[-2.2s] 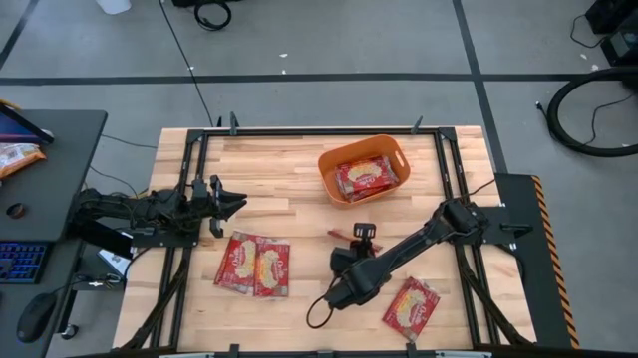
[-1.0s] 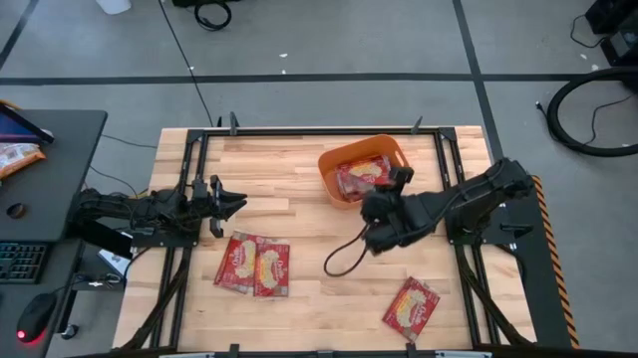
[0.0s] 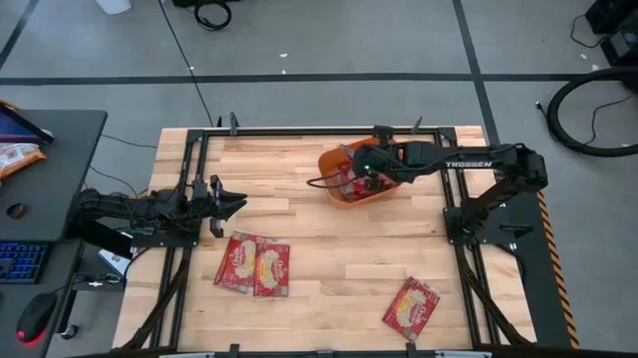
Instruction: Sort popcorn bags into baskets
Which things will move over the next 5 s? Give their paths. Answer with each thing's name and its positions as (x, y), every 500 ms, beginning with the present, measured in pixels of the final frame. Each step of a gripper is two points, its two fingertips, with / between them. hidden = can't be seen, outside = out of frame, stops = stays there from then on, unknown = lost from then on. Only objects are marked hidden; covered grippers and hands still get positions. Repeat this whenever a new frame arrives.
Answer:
red popcorn bag: (271, 268) (271, 268) (271, 268) (271, 268) (271, 268) (271, 268) (271, 268) (271, 268) (286, 273) (317, 277) (325, 273)
robot's left gripper: (247, 196)/(248, 201) (247, 196)/(248, 201) (247, 196)/(248, 201) (247, 196)/(248, 201) (247, 195)/(248, 199) (248, 196)/(248, 200) (247, 203)/(247, 208) stops
robot's right gripper: (366, 153)/(366, 153) (367, 171)/(366, 170) (382, 180)/(382, 176) (363, 211)/(363, 205) (342, 241)/(342, 235) (299, 261)/(298, 254) (267, 274)/(266, 266) (250, 269)/(249, 258) (273, 267)/(273, 257) (316, 263)/(314, 253) (330, 282)/(326, 272)

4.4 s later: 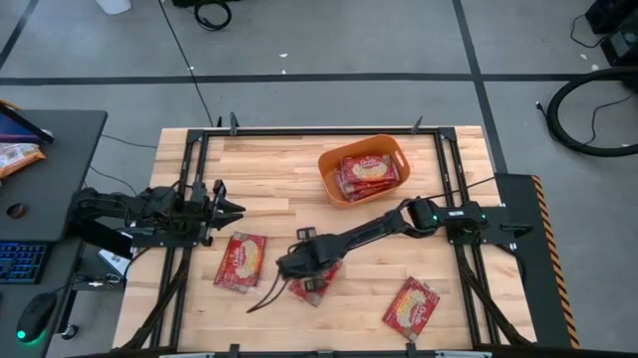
red popcorn bag: (315, 277) (323, 274) (330, 271) (330, 271) (335, 258) (351, 228) (363, 195) (366, 172) (366, 165) stops
robot's right gripper: (307, 267)/(306, 257) (326, 276)/(322, 267) (342, 291)/(337, 282) (339, 287)/(334, 279) (339, 277)/(338, 276) (355, 240)/(355, 239) (370, 207)/(370, 206) (366, 180)/(366, 177) (361, 199)/(362, 188) (389, 275)/(390, 265) (420, 309)/(426, 301)

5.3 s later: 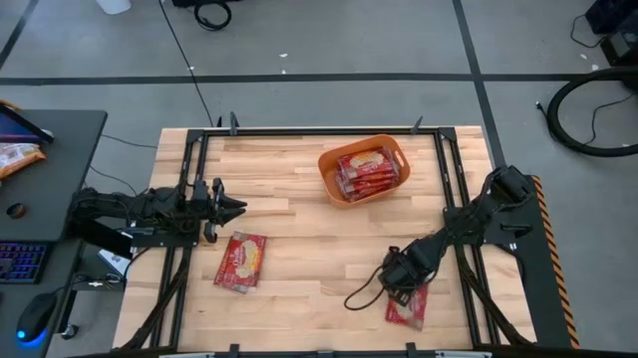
red popcorn bag: (408, 299) (397, 279) (386, 260) (376, 240) (378, 238) (379, 238) (376, 231) (370, 214) (363, 197) (361, 181) (366, 167)
robot's right gripper: (408, 290)/(413, 281) (364, 245)/(364, 235) (345, 265)/(346, 254) (386, 262)/(386, 252) (384, 258)/(385, 248) (381, 257)/(381, 247) (382, 248)/(382, 246) (377, 240)/(377, 240) (359, 221)/(359, 221) (364, 180)/(364, 179) (373, 171)/(373, 167)

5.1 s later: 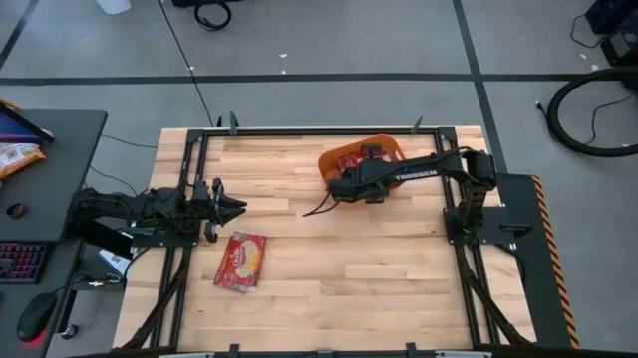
red popcorn bag: (244, 260) (244, 260) (244, 260) (244, 260) (244, 260) (244, 260) (253, 259) (295, 259) (329, 262) stops
red popcorn bag: (237, 265) (237, 265) (237, 265) (237, 265) (237, 265) (237, 265) (245, 264) (279, 262) (294, 256) stops
robot's left gripper: (247, 204)/(247, 209) (247, 204)/(247, 209) (247, 216)/(245, 221) (254, 210)/(253, 214) (244, 250)/(245, 253) (216, 252)/(219, 255) (224, 257)/(226, 261) (280, 252)/(282, 256) (291, 255)/(292, 259) stops
robot's right gripper: (374, 169)/(374, 163) (368, 173)/(368, 166) (313, 208)/(313, 201) (323, 250)/(323, 244) (339, 232)/(340, 227) (344, 243)/(345, 237) (344, 243)/(344, 238) (343, 244)/(344, 239) (332, 264)/(332, 259) (338, 284)/(334, 273) (347, 282)/(342, 269)

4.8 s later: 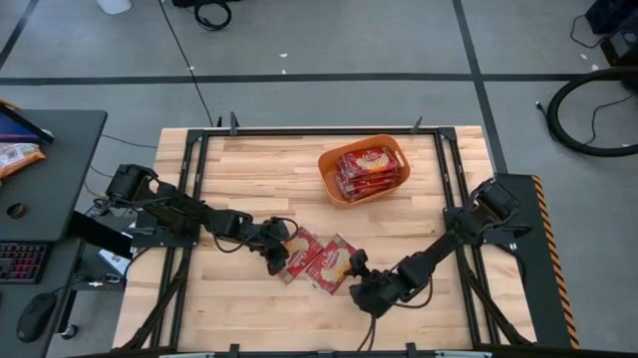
robot's left gripper: (289, 255)/(290, 259) (289, 254)/(290, 258) (289, 254)/(291, 258) (289, 254)/(291, 258) (295, 260)/(296, 264) (300, 260)/(299, 275) (309, 262)/(307, 277) (310, 265)/(309, 272) (311, 261)/(309, 273) (311, 263)/(306, 275) (312, 260)/(307, 270)
robot's right gripper: (349, 286)/(344, 272) (347, 280)/(342, 269) (349, 273)/(344, 264) (347, 267)/(347, 267) (345, 267)/(345, 267) (343, 264)/(343, 264) (339, 263)/(339, 263) (338, 266)/(338, 264) (339, 260)/(338, 251) (340, 253)/(339, 242) (340, 256)/(339, 245)

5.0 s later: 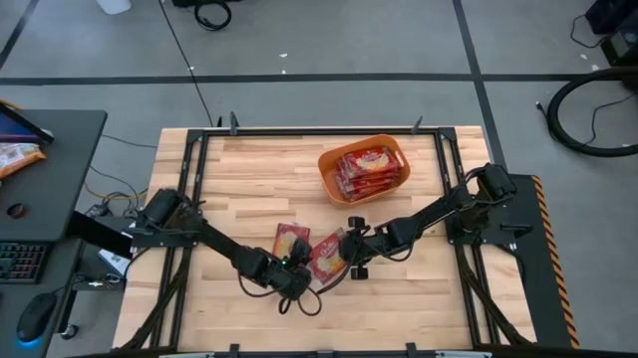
red popcorn bag: (328, 257) (329, 256) (329, 256) (330, 255) (331, 253) (336, 240) (345, 205) (357, 176) (367, 160) stops
robot's left gripper: (312, 260)/(307, 270) (311, 265)/(310, 267) (309, 268)/(309, 268) (313, 260)/(313, 261) (317, 261)/(317, 261) (313, 253)/(313, 263) (294, 248)/(295, 259) (286, 249)/(288, 259) (286, 254)/(288, 264) (280, 270)/(281, 281) (277, 271)/(277, 285)
robot's right gripper: (340, 256)/(339, 245) (340, 257)/(339, 246) (341, 274)/(337, 264) (340, 275)/(337, 265) (339, 260)/(338, 258) (344, 251)/(343, 250) (344, 221)/(344, 220) (356, 171)/(356, 170) (365, 165)/(365, 159) (364, 184)/(366, 174) (349, 210)/(352, 200)

